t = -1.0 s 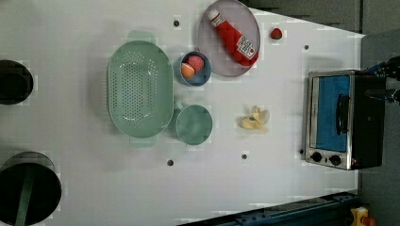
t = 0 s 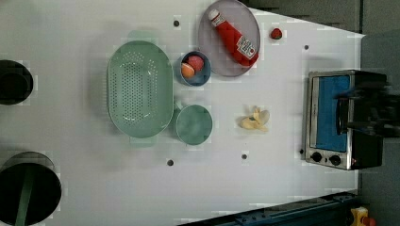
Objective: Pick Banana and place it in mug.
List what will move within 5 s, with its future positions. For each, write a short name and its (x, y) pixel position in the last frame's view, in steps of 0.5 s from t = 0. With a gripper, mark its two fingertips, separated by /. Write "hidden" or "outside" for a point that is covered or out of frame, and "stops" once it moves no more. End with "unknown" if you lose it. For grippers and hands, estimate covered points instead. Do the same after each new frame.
peeled toy banana: (255, 120) (255, 120) (255, 120) (255, 120) (259, 119) (286, 119) (316, 120) (308, 122) (260, 132) (221, 136) (210, 132)
robot gripper: (335, 97)/(347, 125) (281, 108)/(295, 130) (266, 108)/(279, 128) (244, 117)/(257, 135) (247, 118)/(256, 128) (273, 119)/(281, 129) (301, 120)/(310, 133) (293, 123)/(304, 137) (246, 133)/(257, 146) (209, 136)/(218, 150) (197, 130)/(205, 144)

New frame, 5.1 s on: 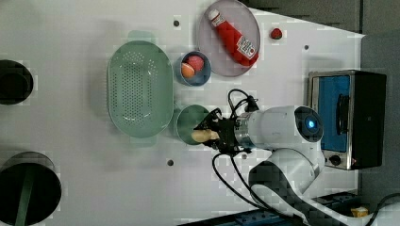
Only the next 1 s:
peeled toy banana: (208, 130) (195, 128) (191, 124)
robot gripper: (194, 129)/(202, 143) (199, 117)/(212, 143) (238, 109)/(253, 139)

